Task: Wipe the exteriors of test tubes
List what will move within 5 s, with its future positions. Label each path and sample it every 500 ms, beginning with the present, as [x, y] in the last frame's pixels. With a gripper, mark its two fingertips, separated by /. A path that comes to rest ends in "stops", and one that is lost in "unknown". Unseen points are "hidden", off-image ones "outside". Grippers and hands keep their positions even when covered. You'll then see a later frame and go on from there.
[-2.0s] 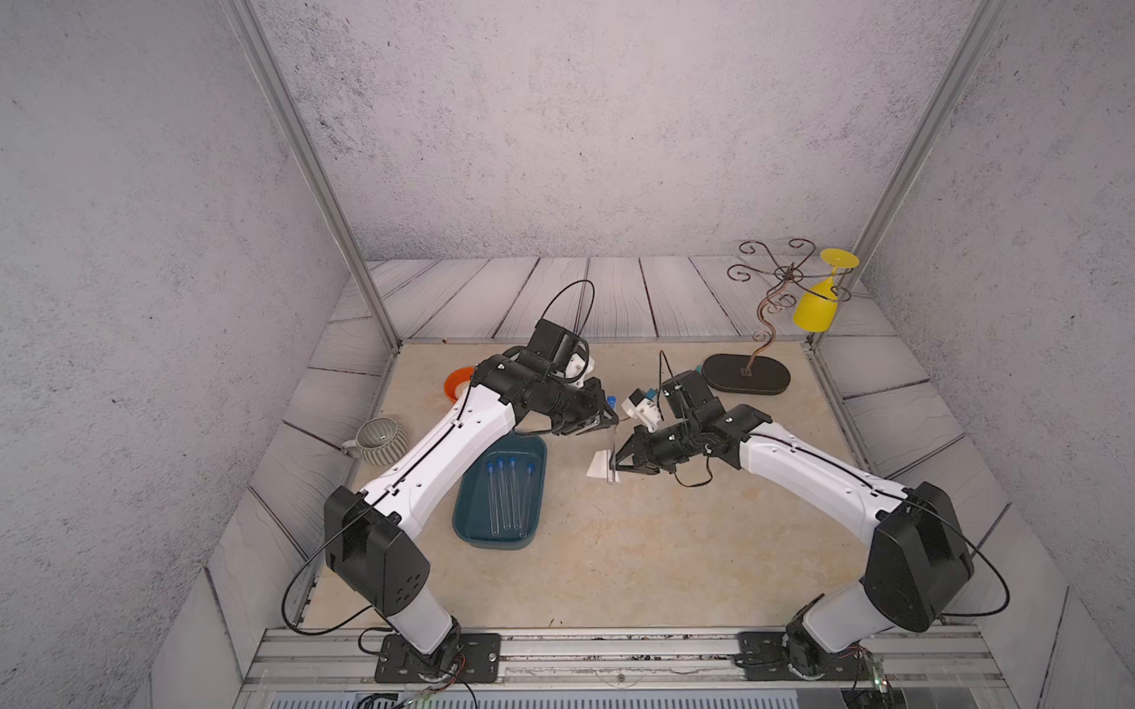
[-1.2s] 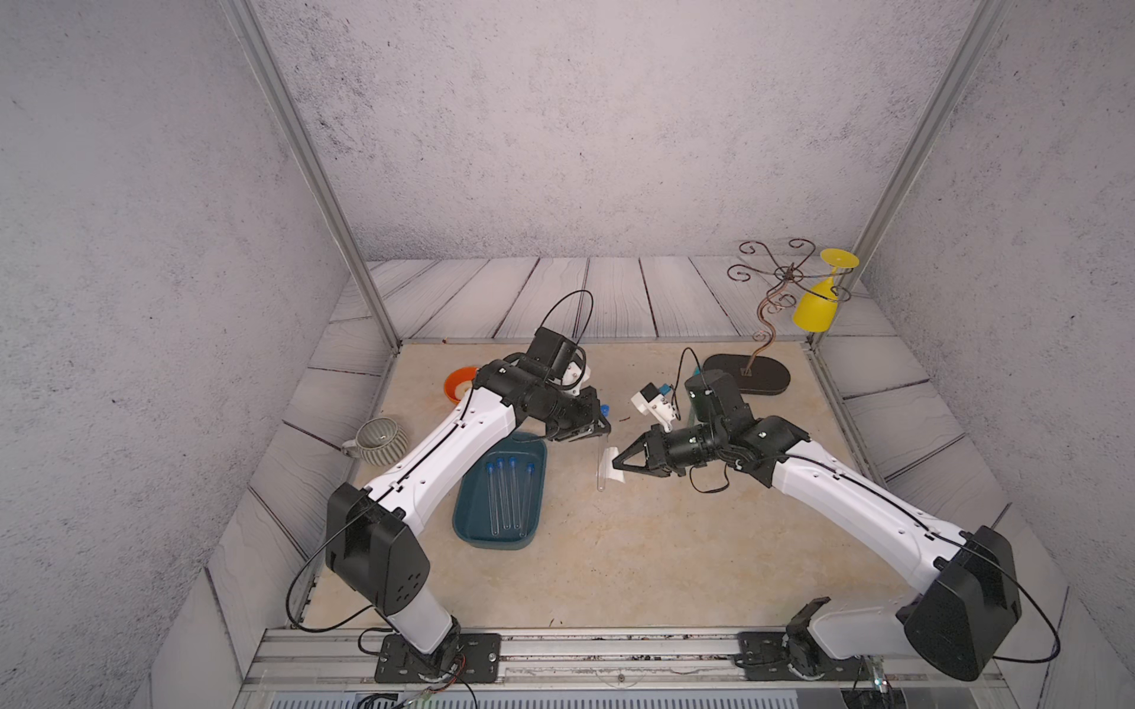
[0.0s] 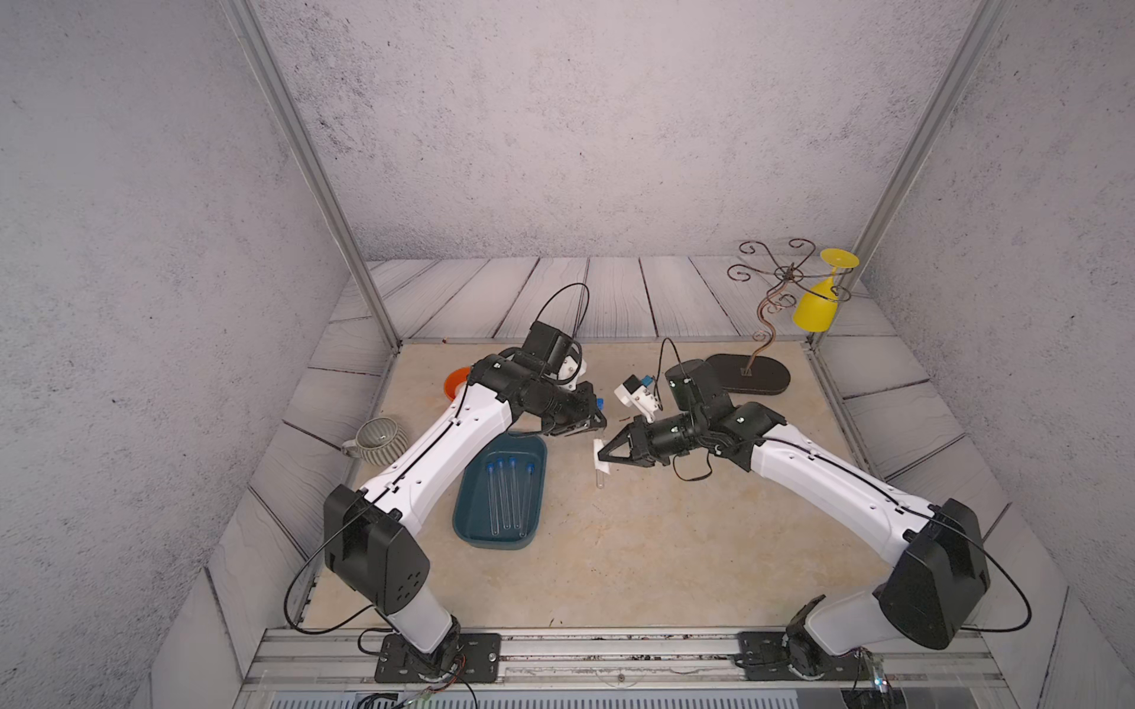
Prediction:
white wipe: [601, 456] [599, 445] [612, 464] [624, 473] [608, 457] [616, 463] [617, 459] [604, 447] [611, 452] [617, 448] [611, 432]
robot's right gripper: [600, 457]/[600, 457] [596, 443]/[597, 443] [610, 464]/[611, 464] [625, 472]/[625, 472] [613, 456]/[614, 456] [621, 462]/[621, 462] [621, 461]/[621, 461] [607, 440]/[607, 441] [618, 458]/[618, 458] [623, 446]/[623, 446] [619, 431]/[619, 431]

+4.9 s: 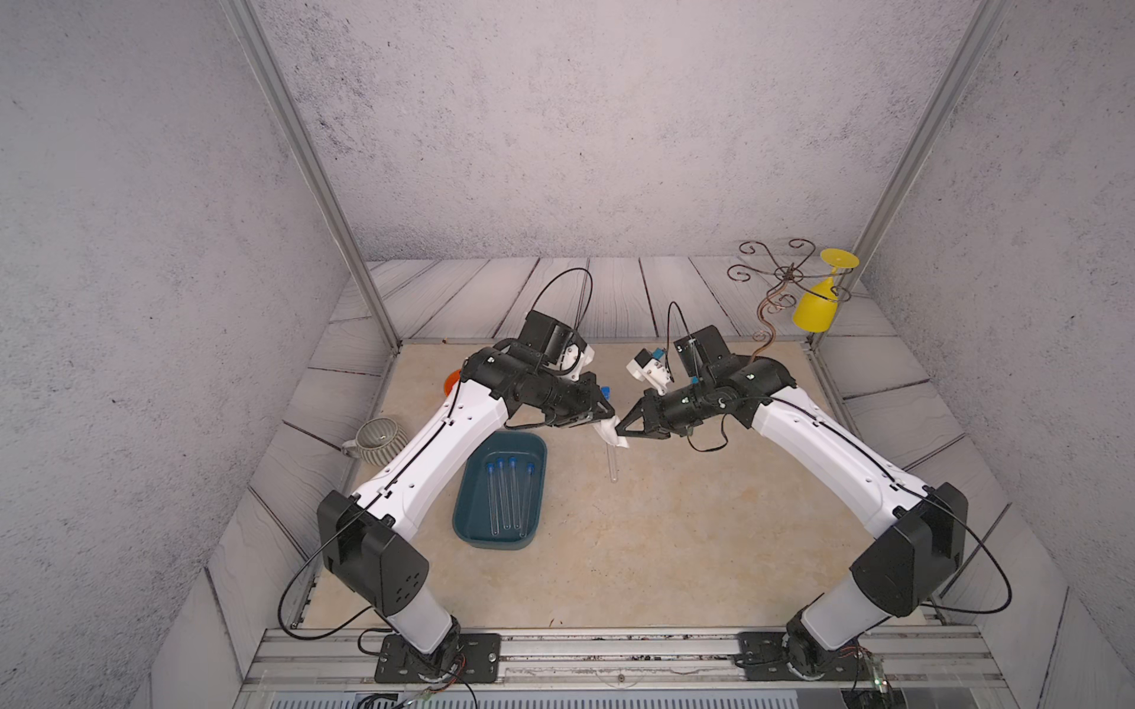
white wipe: [610, 432] [615, 431] [617, 445] [612, 445] [610, 448] [608, 450] [616, 441] [610, 407] [602, 401] [597, 395] [595, 390]
robot's right gripper: [617, 431]/[617, 431] [614, 428]/[614, 428] [615, 446]/[615, 446] [623, 445]/[623, 445] [615, 423]/[615, 423] [618, 453]/[618, 453] [619, 452]/[619, 452] [610, 405]/[610, 405] [599, 390]/[599, 390] [603, 407]/[603, 407] [605, 399]/[605, 399]

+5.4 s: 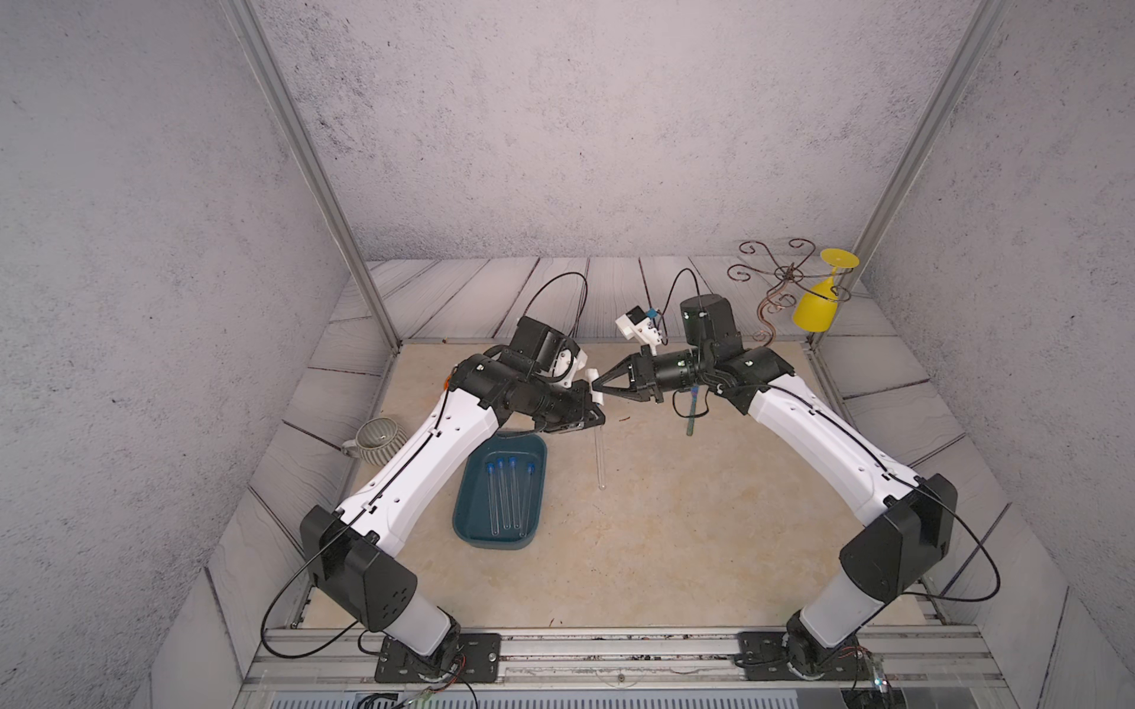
blue-capped test tube: [598, 441] [598, 443] [596, 441] [595, 441] [569, 450] [531, 462] [508, 478] [507, 492] [511, 493] [525, 490] [572, 479]
white wipe: [594, 386] [601, 402] [608, 408] [603, 408] [611, 425] [626, 452] [641, 474] [649, 487] [642, 503] stops
teal tray of test tubes: [500, 489] [500, 489] [500, 489] [500, 489] [500, 489] [500, 489] [500, 489] [500, 489] [500, 489] [512, 487] [558, 477]
robot's left gripper: [597, 422]/[603, 420] [596, 423]/[602, 421] [596, 421]/[602, 419] [595, 421]/[602, 419] [594, 421]/[600, 420] [540, 430]/[547, 429] [507, 465]/[513, 465] [498, 471]/[523, 468] [455, 462]/[488, 456] [471, 488]/[510, 475] [537, 467]/[574, 457]
robot's right gripper: [594, 387]/[594, 387] [602, 406]/[602, 406] [608, 408]/[608, 408] [596, 401]/[596, 401] [609, 408]/[610, 408] [627, 442]/[627, 442] [644, 475]/[644, 475] [653, 488]/[658, 490] [646, 494]/[667, 501] [649, 493]/[672, 501] [669, 468]/[703, 483]

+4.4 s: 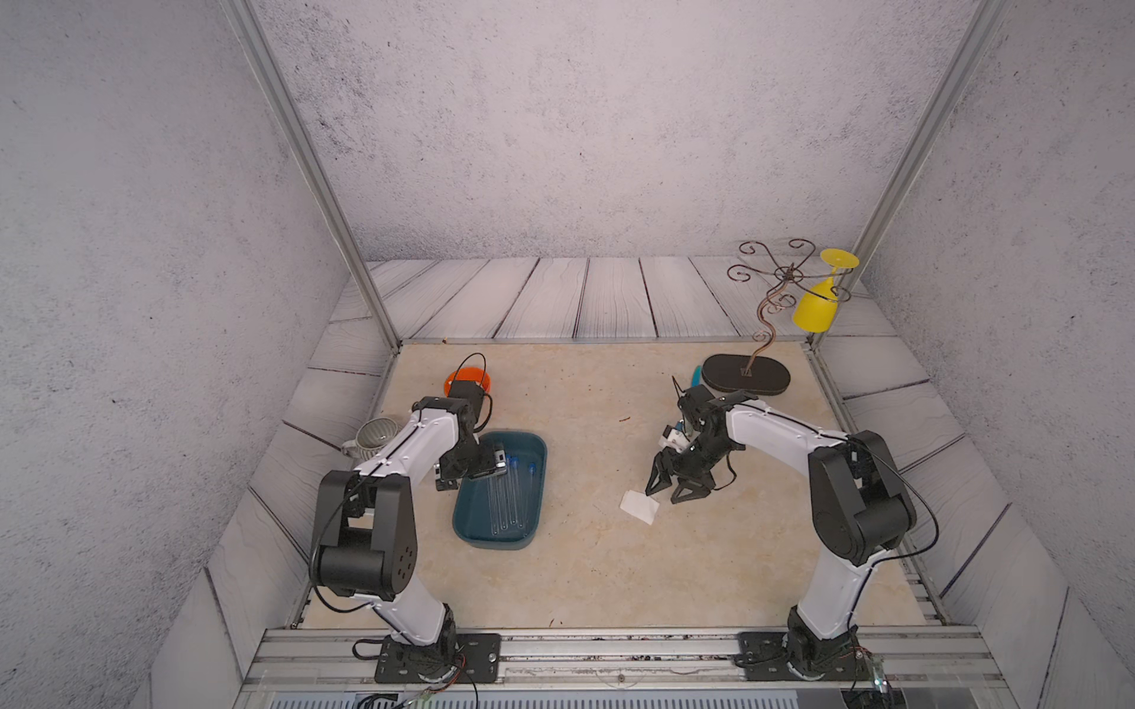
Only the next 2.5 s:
blue-capped test tube: [513, 493] [559, 482] [591, 475] stops
teal tray of test tubes: [500, 489] [546, 480] [576, 473] stops
robot's left gripper: [457, 487]/[499, 476] [528, 478]/[565, 467] [483, 422]/[527, 409] [428, 472]/[472, 467] [431, 440]/[473, 436] [433, 432]/[475, 429]
robot's right gripper: [648, 493]/[671, 501] [658, 482]/[687, 493] [711, 410]/[749, 422] [732, 435]/[774, 436] [744, 436]/[787, 439] [745, 431]/[788, 435]

